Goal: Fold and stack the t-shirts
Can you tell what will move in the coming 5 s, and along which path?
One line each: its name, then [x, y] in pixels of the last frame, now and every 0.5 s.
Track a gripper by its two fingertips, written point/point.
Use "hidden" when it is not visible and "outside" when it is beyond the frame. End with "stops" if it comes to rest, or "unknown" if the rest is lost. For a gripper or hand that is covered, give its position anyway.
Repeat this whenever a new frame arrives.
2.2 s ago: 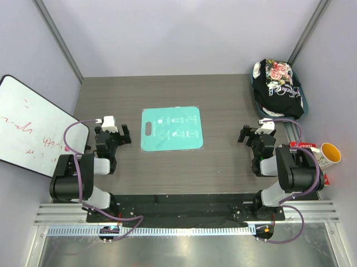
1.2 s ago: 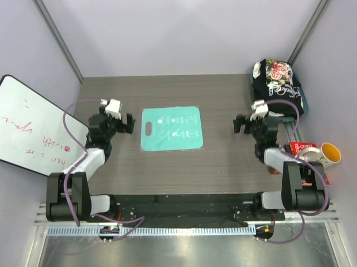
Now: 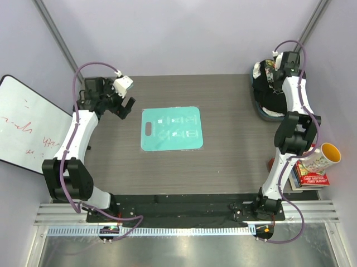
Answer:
black floral t-shirt: [278, 88] [273, 73] [257, 58] [202, 65] [203, 115] [202, 126] [202, 126] [202, 126] [202, 126] [202, 124] [199, 117]
robot's left gripper: [117, 98]/[131, 110] [122, 98]/[136, 111] [114, 87]/[131, 98] [113, 85]/[131, 95] [130, 97]/[141, 113] [159, 129]/[158, 146] [169, 135]/[163, 152] [169, 151]/[161, 167] [171, 156]/[169, 160] [170, 155]/[170, 155] [149, 101]/[149, 101]
robot's right gripper: [282, 89]/[282, 89] [298, 55]/[298, 55] [250, 25]/[250, 25] [245, 12]/[251, 8] [233, 113]/[238, 95] [235, 126]/[234, 108] [233, 142]/[232, 127] [235, 138]/[236, 124] [237, 142]/[238, 128] [239, 137]/[239, 137] [247, 107]/[247, 107]

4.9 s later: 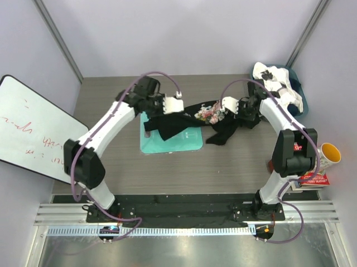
black floral t-shirt: [202, 120] [191, 116] [186, 122] [181, 127] [175, 123] stops
robot's left gripper: [160, 111]/[160, 111] [131, 109]/[131, 109] [116, 111]/[116, 111] [118, 119]/[118, 119] [111, 97]/[116, 110] [126, 111]/[128, 122] [133, 129]/[134, 139] [135, 131]/[136, 141] [135, 132]/[136, 141] [135, 134]/[136, 144] [135, 144]/[135, 154]
robot's right gripper: [243, 117]/[243, 117] [262, 97]/[262, 97] [258, 100]/[258, 100] [242, 103]/[242, 103] [243, 92]/[244, 77] [243, 117]/[240, 102] [237, 150]/[231, 138] [232, 141]/[229, 130] [230, 135]/[229, 134] [231, 124]/[231, 124] [232, 118]/[232, 118]

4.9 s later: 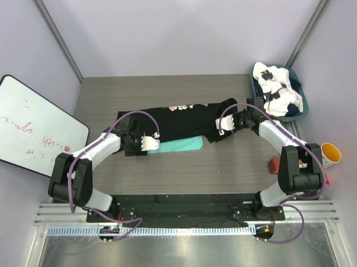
black floral t-shirt: [175, 123] [175, 123] [175, 123] [175, 123] [175, 123] [175, 123] [175, 123] [177, 115] [184, 93] [195, 73] [201, 92]
robot's left gripper: [135, 142]/[135, 152] [133, 141]/[134, 151] [132, 146]/[132, 146] [134, 132]/[134, 132] [133, 134]/[133, 134] [132, 132]/[132, 134] [130, 132]/[130, 132] [124, 88]/[124, 88] [113, 41]/[113, 41] [87, 20]/[87, 20] [75, 19]/[75, 19]
robot's right gripper: [232, 118]/[232, 118] [232, 117]/[232, 117] [232, 116]/[232, 116] [233, 116]/[233, 116] [233, 115]/[233, 115] [233, 115]/[233, 115] [234, 114]/[234, 114] [246, 81]/[246, 81] [286, 30]/[286, 30] [318, 13]/[318, 13] outside

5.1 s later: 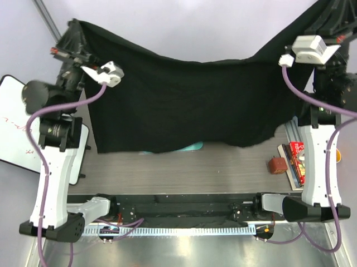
black floral t-shirt: [202, 95] [191, 64] [182, 48] [181, 90] [181, 124] [181, 126] [182, 124] [181, 122] [180, 120] [179, 118] [178, 117]
robot's left gripper: [80, 20]/[80, 20] [112, 23]/[112, 23] outside [121, 107]/[121, 107] [127, 152]/[127, 152] [125, 165]/[125, 165] [120, 152]/[120, 152] [117, 150]/[117, 150] [116, 150]/[116, 150] [114, 145]/[114, 145] [113, 141]/[113, 141]
robot's right gripper: outside outside outside [252, 103]/[252, 103] [247, 140]/[247, 140] [247, 140]/[247, 140] [244, 122]/[244, 122] [240, 109]/[240, 109] [235, 104]/[235, 104] [236, 96]/[236, 96] [232, 93]/[232, 93]

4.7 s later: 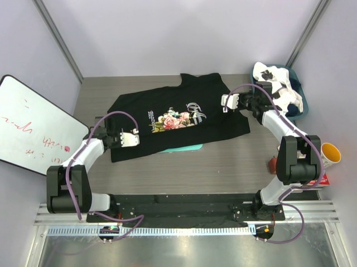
black floral t-shirt: [178, 117] [178, 117] [178, 117] [178, 117] [178, 117] [178, 117] [178, 117] [177, 128] [179, 138] stops
robot's left gripper: [112, 140]/[112, 140] [113, 141]/[113, 141] [109, 135]/[110, 138] [116, 136]/[116, 148] [122, 152]/[119, 164] [123, 153]/[118, 164] [121, 157]/[121, 158] [116, 170]/[116, 170] [116, 175]/[110, 183] [120, 148]/[117, 158] [120, 146]/[117, 156]
robot's right gripper: [234, 95]/[234, 95] [231, 91]/[231, 91] [227, 96]/[231, 84] [241, 112]/[243, 100] [238, 136]/[236, 124] [237, 137]/[234, 125] [235, 128]/[235, 127] [239, 139]/[239, 138] [249, 165]/[243, 154] [236, 147]/[230, 138] [227, 149]/[222, 142]

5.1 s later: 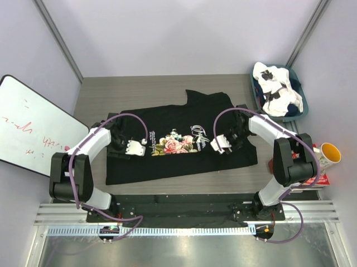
robot's left gripper: [120, 146]/[117, 156] [119, 146]/[117, 155] [119, 146]/[117, 156] [120, 148]/[118, 157] [121, 147]/[118, 157] [121, 148]/[119, 158] [124, 130]/[125, 141] [118, 100]/[129, 111] [118, 112]/[127, 123] [117, 110]/[125, 118] [121, 116]/[124, 119]
robot's right gripper: [227, 150]/[222, 143] [225, 154]/[220, 149] [221, 149]/[220, 149] [215, 134]/[215, 133] [207, 130]/[204, 126] [206, 122]/[203, 112] [212, 92]/[217, 81] [223, 92]/[233, 88] [219, 96]/[228, 95] [218, 97]/[226, 96] [219, 97]/[225, 97]

